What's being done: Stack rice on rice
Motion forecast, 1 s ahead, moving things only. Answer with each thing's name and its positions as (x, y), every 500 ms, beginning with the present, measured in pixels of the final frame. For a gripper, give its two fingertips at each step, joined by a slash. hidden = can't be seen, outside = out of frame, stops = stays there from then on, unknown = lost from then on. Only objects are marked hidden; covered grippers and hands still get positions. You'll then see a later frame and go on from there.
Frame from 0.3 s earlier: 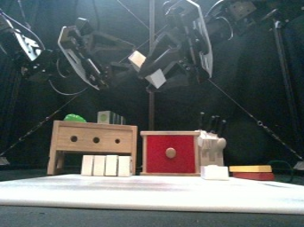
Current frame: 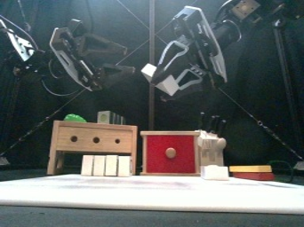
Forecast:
white rice block: (160, 79) (224, 120) (218, 144)
left gripper: (126, 50)/(134, 70) (127, 60)/(133, 78) (127, 73)/(133, 89)
right gripper: (152, 83)/(162, 99) (213, 131)/(237, 136) (202, 156)/(227, 161)

